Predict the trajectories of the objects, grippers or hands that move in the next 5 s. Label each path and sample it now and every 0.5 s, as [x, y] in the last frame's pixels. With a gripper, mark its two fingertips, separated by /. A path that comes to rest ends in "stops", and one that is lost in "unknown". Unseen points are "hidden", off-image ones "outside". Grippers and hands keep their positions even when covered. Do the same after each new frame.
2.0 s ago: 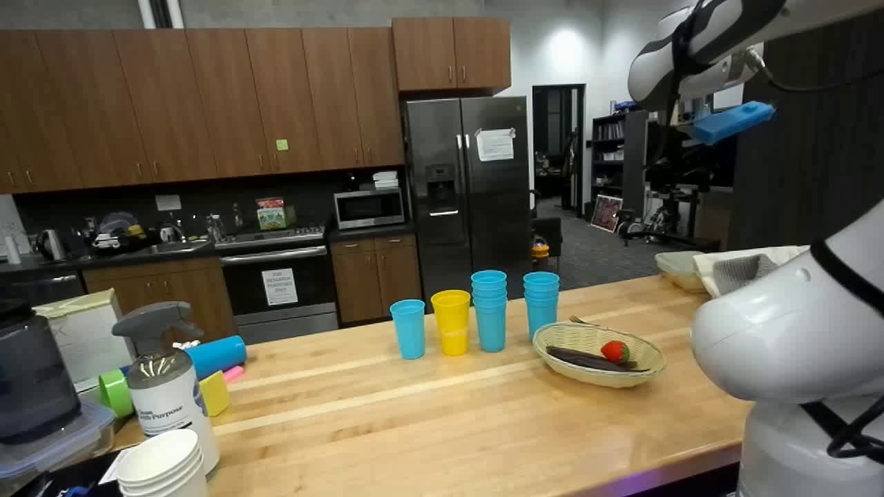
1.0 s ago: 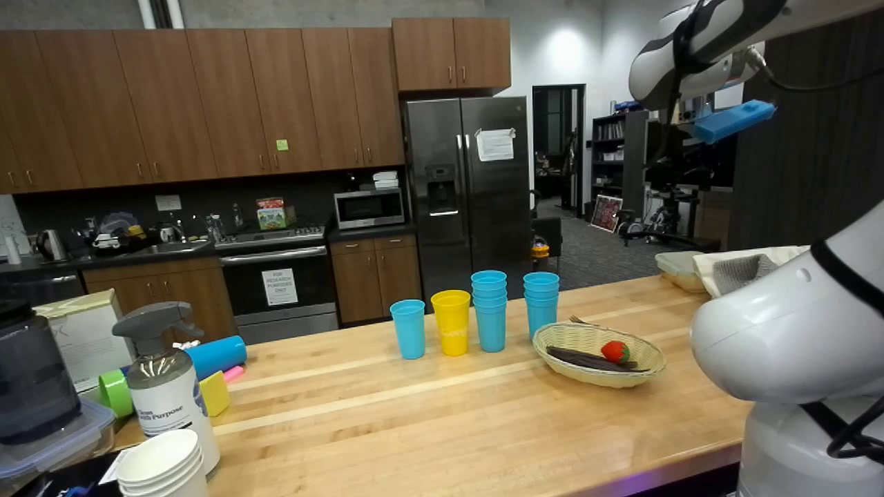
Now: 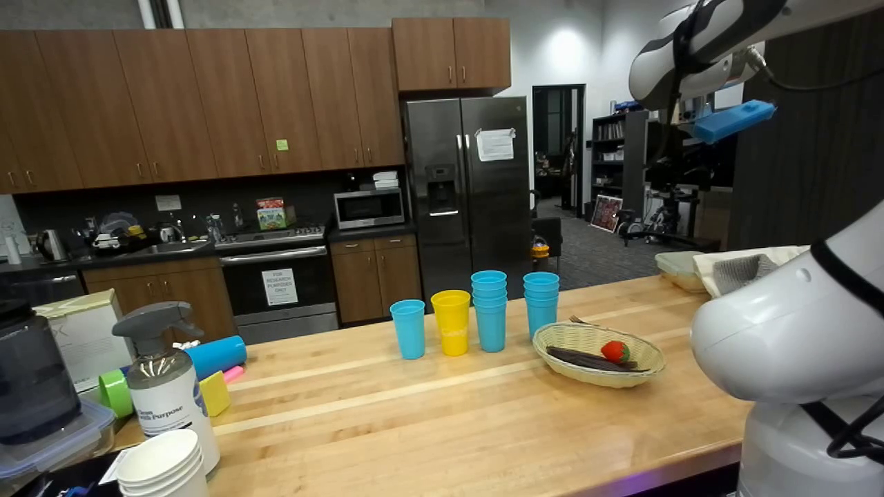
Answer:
gripper: [705, 191]/[672, 206] [705, 191]/[672, 206] [705, 191]/[672, 206] [704, 192]/[672, 207] [698, 206]/[667, 221] [667, 227]/[639, 242] [629, 240]/[604, 256] [621, 260]/[597, 276] stops

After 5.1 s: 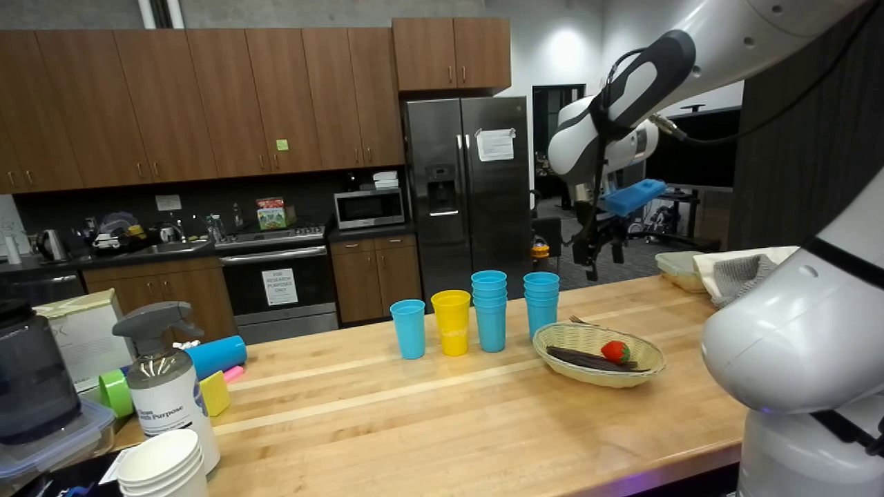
red toy strawberry: [616, 352] [616, 352] [617, 353] [617, 356] [619, 360] [620, 366] [620, 366] [623, 364] [628, 361] stops
black plastic knife: [588, 359] [588, 359] [588, 360] [588, 361] [588, 363] [587, 366] [589, 367] [598, 358] [610, 345] [618, 309] [606, 268]
black plastic fork: [591, 360] [591, 360] [591, 361] [591, 363] [591, 365] [590, 367] [591, 368] [598, 363] [608, 354] [605, 335] [590, 340]
gripper: [619, 264]/[595, 280] [598, 281]/[576, 297] [579, 325]/[553, 338] [577, 347]/[548, 359] [573, 347]/[550, 356] [575, 348]/[550, 357] [574, 353]/[554, 360] [570, 357]/[562, 360] [584, 334]/[576, 338] [593, 293]/[586, 298] [580, 253]/[573, 258]

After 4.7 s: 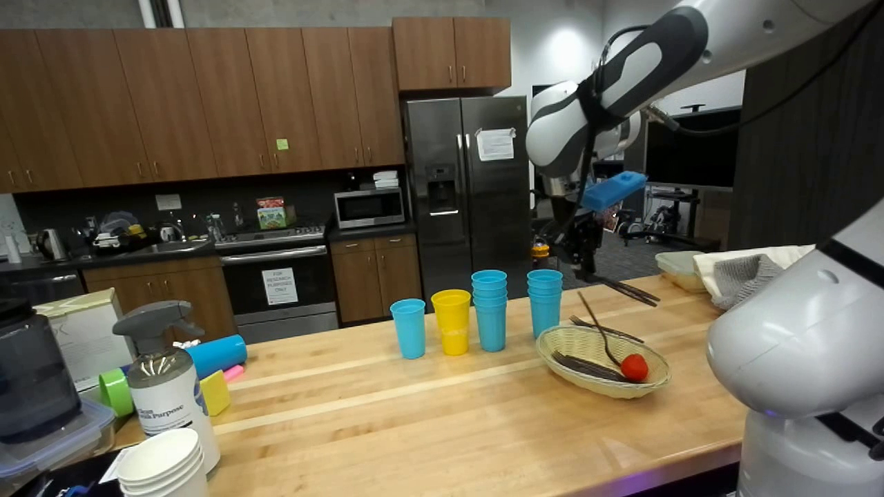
black plastic knife: [619, 289] [594, 250] [546, 246] [498, 246] [463, 256] [438, 268] [424, 266] [423, 265] [440, 265] [454, 266] [456, 268]
black plastic fork: [602, 333] [579, 346] stops
gripper: [590, 273]/[583, 278] [565, 236]/[560, 243] [518, 222]/[513, 229] [464, 241]/[461, 249] [437, 254]/[434, 261] [411, 266]/[409, 273] [395, 263]/[391, 270] [402, 248]/[397, 254] [426, 242]/[419, 248] [437, 242]/[430, 249] [441, 245]/[433, 252]

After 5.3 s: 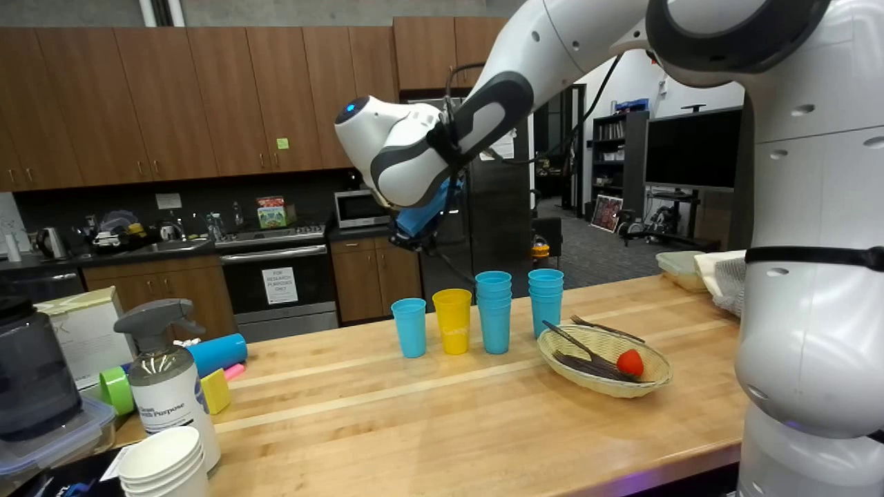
black plastic knife: [453, 268] [437, 262] [432, 265] [435, 273] [438, 281] [445, 291] [454, 303] stops
gripper: [434, 245]/[427, 252] [418, 232]/[410, 239] [416, 238]/[408, 244] [425, 250]/[416, 255] [434, 254]/[425, 259] [446, 250]/[424, 262] [451, 248]/[419, 268] [463, 245]/[434, 270] [482, 240]/[454, 267] [501, 247]/[474, 273] [504, 248]/[478, 274]

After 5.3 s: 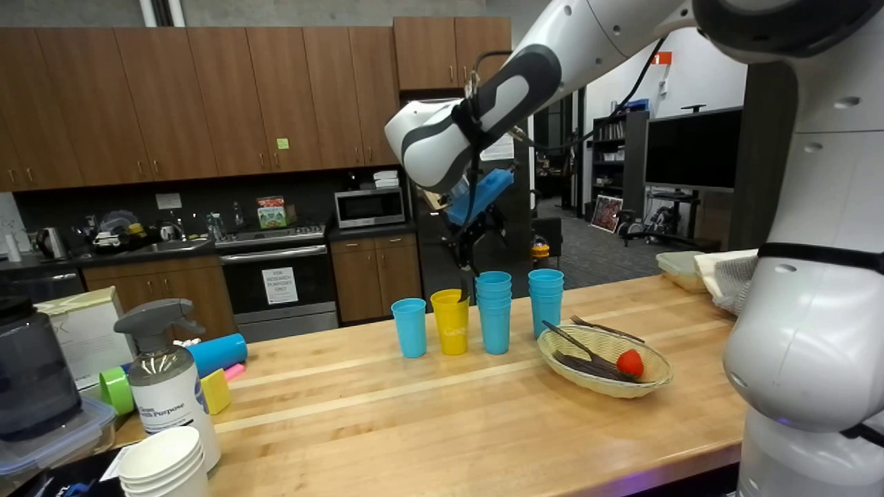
wicker basket: [604, 362] [604, 362] [604, 362] [604, 362] [604, 362] [604, 362] [604, 362] [603, 361] [599, 356] [594, 351] [587, 346]
red toy strawberry: [630, 363] [630, 363] [630, 363] [630, 363] [630, 363] [630, 363] [630, 363] [629, 362] [626, 354] [622, 346] [591, 340]
gripper: [505, 248]/[479, 275] [530, 258]/[501, 282] [531, 274]/[494, 289] [541, 267]/[501, 277] [565, 262]/[523, 266] [585, 295]/[541, 299] [587, 323]/[542, 330] [598, 319]/[555, 332] [591, 320]/[552, 337] [583, 326]/[547, 345] [572, 334]/[547, 348]

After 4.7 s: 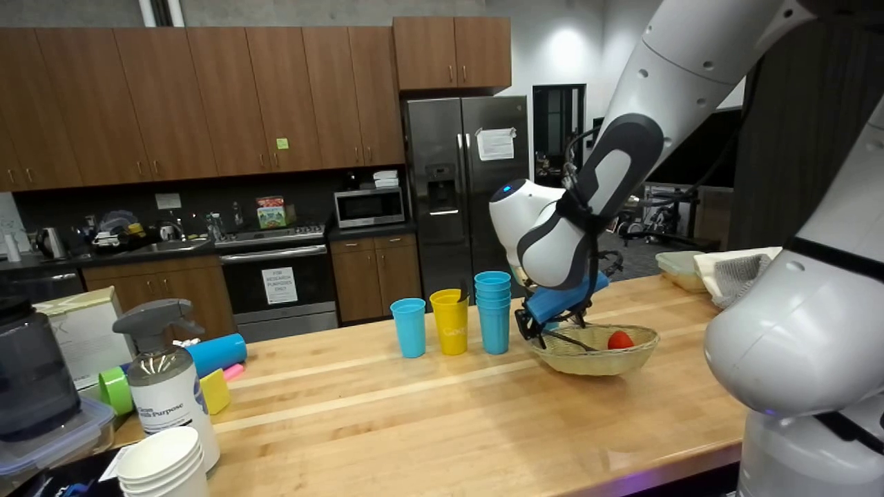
wicker basket: [593, 349] [580, 348] [570, 359] [571, 368] stops
red toy strawberry: [620, 342] [584, 340] hidden [582, 350] [583, 359] stops
black plastic fork: [570, 341] [564, 342] [566, 343] [571, 335] [575, 312] [579, 287] [575, 254] [562, 243] [547, 238] [530, 238] [519, 239]
bundle of black plastic cutlery: [586, 360] hidden hidden [566, 373] stops
gripper: [580, 327]/[545, 346] [566, 339]/[551, 347] [560, 343]/[559, 343] [571, 326]/[570, 327] [573, 301]/[572, 302] [573, 272]/[572, 273] [576, 233]/[575, 233] [571, 205]/[570, 205] [566, 202]/[566, 202] [552, 192]/[552, 192] [549, 202]/[549, 202]

